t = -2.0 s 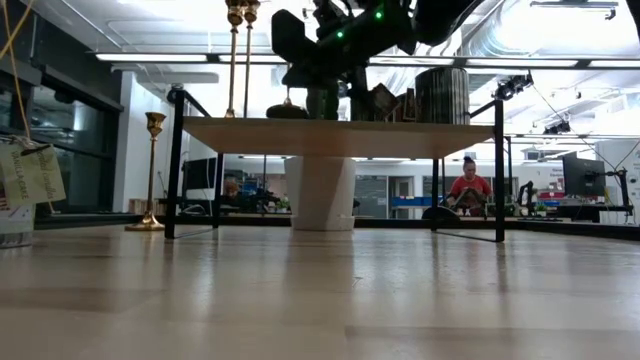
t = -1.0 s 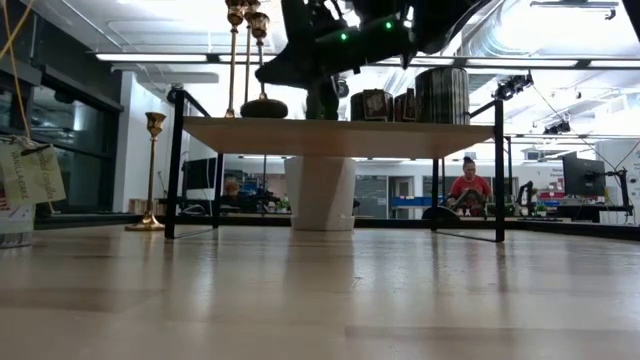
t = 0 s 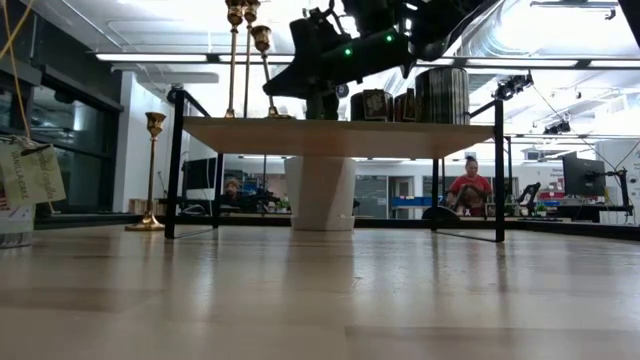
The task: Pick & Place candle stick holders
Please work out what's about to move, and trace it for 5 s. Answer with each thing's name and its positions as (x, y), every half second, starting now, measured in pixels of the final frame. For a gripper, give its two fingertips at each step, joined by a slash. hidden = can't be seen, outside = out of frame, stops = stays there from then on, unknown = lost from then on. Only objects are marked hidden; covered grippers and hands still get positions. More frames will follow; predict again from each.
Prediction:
robot's right gripper: (263, 88)/(263, 89) (266, 91)/(266, 92) (267, 92)/(269, 93) (264, 85)/(270, 89) (266, 80)/(279, 88) (297, 56)/(309, 68) outside outside outside outside outside

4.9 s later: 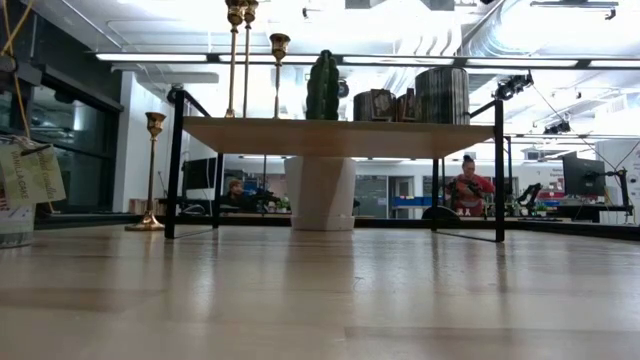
robot's left gripper: outside outside outside outside (150, 26)/(161, 15) (149, 80)/(163, 78) (151, 90)/(163, 89) (144, 91)/(163, 90) (135, 106)/(157, 104) (141, 112)/(163, 108) (141, 112)/(161, 109)
robot's right gripper: outside outside/(412, 11) (416, 7)/(432, 36) (421, 5)/(432, 33) (449, 12)/(456, 39) (455, 9)/(460, 37) stops

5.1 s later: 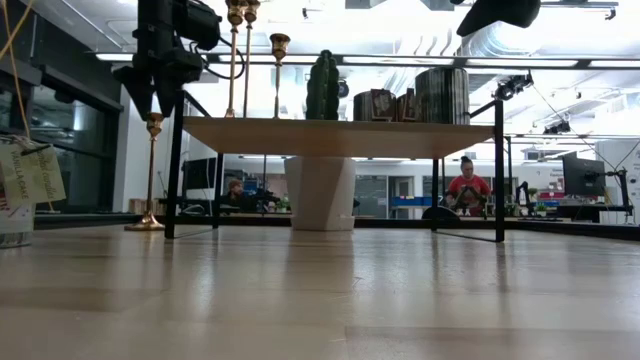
tall brass candlestick holder: (151, 174) (151, 174) (151, 174) (151, 174) (151, 174) (151, 174) (151, 172) (151, 161) (161, 138) (179, 108) (203, 71)
robot's left gripper: (141, 112)/(161, 109) (135, 118)/(153, 116) (145, 121)/(162, 118) (143, 120)/(160, 118) (143, 120)/(160, 118) (146, 120)/(158, 118) (146, 120)/(156, 118) (143, 113)/(152, 111) (144, 91)/(153, 89) (167, 56)/(177, 52) (171, 31)/(181, 28)

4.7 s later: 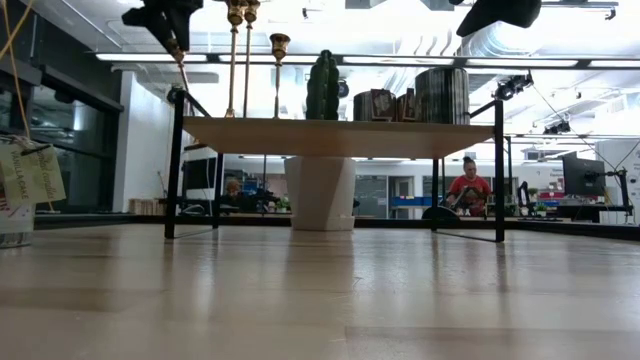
tall brass candlestick holder: (187, 96) (214, 54) (241, 12) (284, 2) (299, 6) (293, 13) (287, 30) (285, 39) (288, 51) (288, 59) (288, 58)
robot's left gripper: (170, 48)/(180, 43) (173, 13)/(183, 9) outside outside outside outside outside outside outside outside outside

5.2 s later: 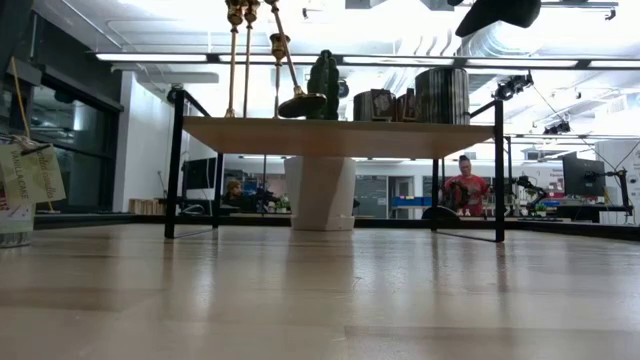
robot's left gripper: outside outside outside outside (278, 3)/outside (277, 3)/outside (278, 3)/outside (277, 3)/outside (278, 4)/outside (275, 4)/outside outside
robot's right gripper: (451, 7)/(457, 36) (451, 7)/(457, 36) (451, 7)/(457, 36) outside/(427, 28) outside/(387, 14) (305, 20)/(321, 40) (271, 43)/(287, 57) (276, 43)/(282, 49) (278, 47)/(279, 47) stops

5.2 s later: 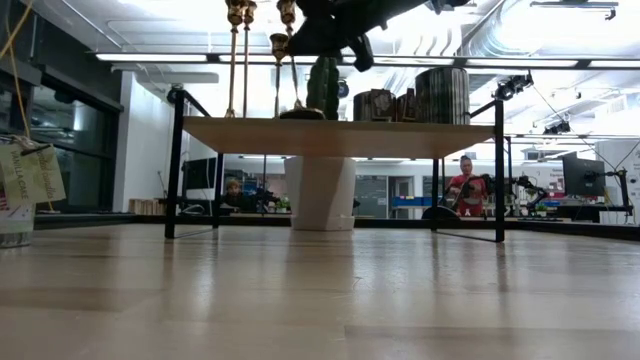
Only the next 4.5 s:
short brass candlestick holder: (278, 81) (278, 81) (278, 81) (280, 86) (281, 89) (282, 92) stops
tall brass candlestick holder: (293, 63) (287, 61) (288, 63) (291, 68) (287, 67) (283, 66) (280, 65) (277, 66) (276, 70) (282, 80)
robot's right gripper: (285, 50)/(285, 51) (279, 44)/(279, 44) (281, 48)/(281, 48) (284, 58)/(285, 58) (280, 60)/(281, 60) (274, 51)/(274, 52) (270, 55)/(270, 56) (269, 61)/(269, 61) (270, 68)/(271, 69) (272, 82)/(275, 84)

